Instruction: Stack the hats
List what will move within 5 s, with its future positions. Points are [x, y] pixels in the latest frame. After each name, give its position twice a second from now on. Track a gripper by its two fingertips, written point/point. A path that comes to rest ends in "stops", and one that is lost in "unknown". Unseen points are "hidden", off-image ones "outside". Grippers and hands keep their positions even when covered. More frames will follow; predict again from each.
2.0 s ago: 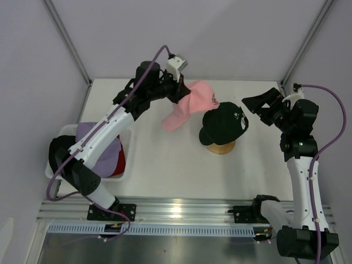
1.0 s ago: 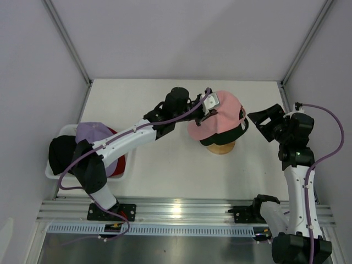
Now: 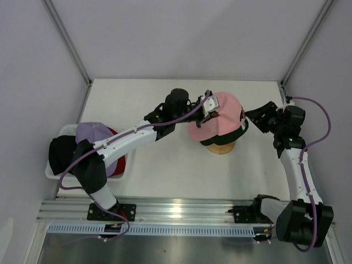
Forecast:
pink cap: [218, 116] [218, 117] [219, 119] [219, 120] [219, 121] [224, 120] [227, 121] [228, 124] [232, 125] stops
dark green cap: [223, 124] [223, 124] [223, 124] [222, 124] [222, 124] [224, 123] [227, 124] [228, 125] [232, 127] stops
wooden hat stand: [222, 137] [222, 137] [222, 137] [222, 137] [222, 137] [222, 137] [226, 138] [227, 138] [231, 140] stops
robot's left gripper: [219, 115]/[219, 115] [219, 116]/[219, 116] [196, 96]/[210, 109] [177, 118]/[188, 112] [186, 125]/[194, 116] [195, 123]/[199, 117] [199, 114]/[199, 114] [198, 119]/[198, 119] [201, 124]/[201, 124] [189, 143]/[189, 143] [182, 120]/[193, 121]
robot's right gripper: [246, 112]/[251, 118] [244, 115]/[244, 115] [247, 116]/[247, 116] [248, 124]/[248, 124] [248, 126]/[248, 126] [248, 127]/[248, 127] [249, 131]/[249, 131] [250, 136]/[250, 136] [253, 139]/[253, 139] [253, 138]/[259, 142] [267, 115]/[281, 125]

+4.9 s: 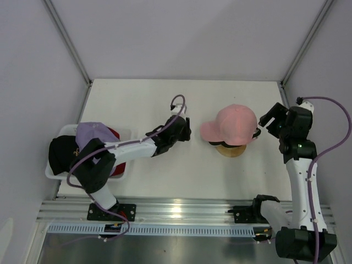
purple cap: [98, 150] [98, 150] [98, 150] [98, 150] [98, 150] [98, 150] [103, 145] [127, 115] [159, 123] [164, 120] [163, 122]
robot's left gripper: [184, 130]/[190, 131] [202, 116]/[205, 116] [208, 127]/[208, 127] [141, 102]/[160, 99] [88, 140]/[108, 131] [90, 142]/[104, 135] [98, 134]/[98, 134] [118, 111]/[118, 111] [147, 116]/[147, 116] [150, 113]/[150, 113] [151, 114]/[151, 114]
robot's right gripper: [262, 118]/[277, 127] [256, 105]/[272, 112] [241, 103]/[257, 109] [244, 94]/[263, 98] [234, 100]/[251, 103] [233, 98]/[249, 100] [222, 98]/[237, 98] [192, 97]/[203, 98] [186, 103]/[194, 104] [190, 107]/[197, 107] [187, 108]/[193, 109]

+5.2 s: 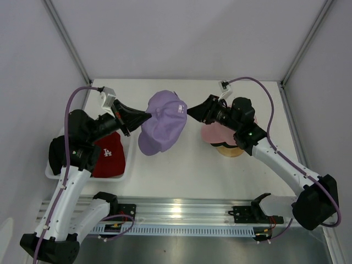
purple cap: [163, 122] [165, 122] [164, 120] [194, 110] [227, 114] [234, 117] [232, 119] [232, 121] [232, 122] [234, 122] [236, 123]
robot's left gripper: [151, 114]/[151, 114] [152, 113]/[152, 113] [152, 110]/[152, 110] [176, 100]/[176, 100] [213, 99]/[213, 99] [216, 97]/[222, 108] [192, 102]/[206, 107] [189, 110]/[199, 105] [200, 119]/[209, 113] [206, 122]/[213, 115] [210, 115]/[210, 115]
robot's right gripper: [186, 110]/[189, 110] [185, 108]/[190, 108] [185, 114]/[185, 114] [230, 101]/[230, 101] [258, 123]/[258, 123] [269, 125]/[269, 126] [259, 128]/[260, 129] [257, 133]/[257, 133] [257, 135]/[257, 135] [256, 136]/[256, 136] [257, 138]/[257, 138]

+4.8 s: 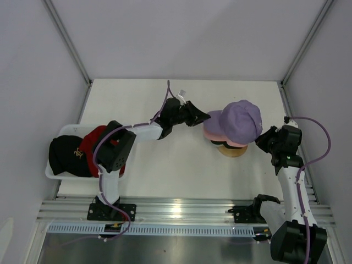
red cap: [105, 152] [105, 152] [105, 152] [105, 152] [105, 152] [105, 152] [105, 153] [110, 142] [116, 128] [159, 124] [174, 119]
robot's left gripper: [209, 119]/[210, 117] [207, 116]/[207, 116] [205, 123]/[205, 123] [207, 124]/[207, 124] [179, 134]/[194, 131] [111, 109]/[129, 100] [93, 154]/[108, 140] [104, 148]/[104, 147] [106, 124]/[106, 124] [153, 114]/[153, 114] [164, 106]/[164, 106]
robot's right gripper: [256, 138]/[256, 138] [257, 138]/[257, 138] [257, 139]/[257, 139] [257, 138]/[260, 141] [269, 119]/[285, 129] [244, 106]/[262, 111] [223, 107]/[239, 110] [224, 106]/[240, 108] [214, 102]/[230, 102] [197, 102]/[209, 100] [207, 108]/[221, 108]

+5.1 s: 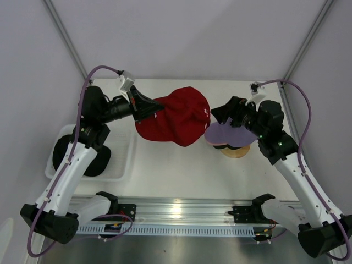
red cap: [175, 117] [178, 113] [200, 109] [226, 111] [235, 117] [235, 114] [238, 115] [237, 118] [239, 119] [240, 120] [242, 122]
robot's left gripper: [164, 105]/[164, 105] [167, 102]/[167, 102] [183, 99]/[183, 99] [219, 100]/[219, 100] [222, 104]/[222, 105] [223, 101]/[223, 101] [219, 105]/[222, 107] [200, 108]/[215, 116] [187, 117]/[198, 112] [204, 111]/[212, 105] [214, 116]/[218, 111]
robot's right gripper: [211, 110]/[225, 111] [204, 115]/[213, 115] [231, 109]/[231, 109] [267, 127]/[267, 127] [269, 133]/[269, 133] [267, 128]/[267, 128] [264, 129]/[265, 129] [264, 129]/[266, 130] [259, 138]/[259, 138] stops

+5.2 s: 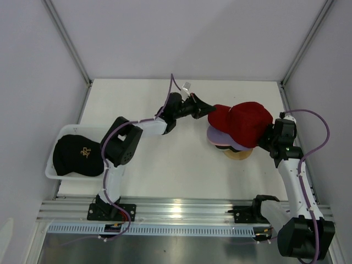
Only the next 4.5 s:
pink cap: [237, 130] [233, 133] [232, 134] stops
purple cap: [237, 129] [233, 132] stops
red cap: [243, 123] [236, 127] [233, 131] stops
dark green cap: [239, 131] [235, 134] [234, 136] stops
robot's left gripper: [216, 110]/[216, 110] [207, 116]/[207, 116] [201, 127]/[201, 127] [202, 131]/[202, 131] [200, 133]/[200, 133] [199, 136]/[202, 135] [172, 138]/[189, 137] [86, 126]/[101, 112] [68, 163]/[79, 145] [65, 162]/[75, 146]
robot's right gripper: [259, 140]/[259, 140] [261, 140]/[262, 140] [260, 139]/[261, 139] [259, 137]/[262, 139] [263, 124]/[277, 132] [265, 118]/[280, 126] [254, 111]/[269, 117] [232, 103]/[248, 105] [223, 104]/[239, 105] [221, 101]/[235, 102]

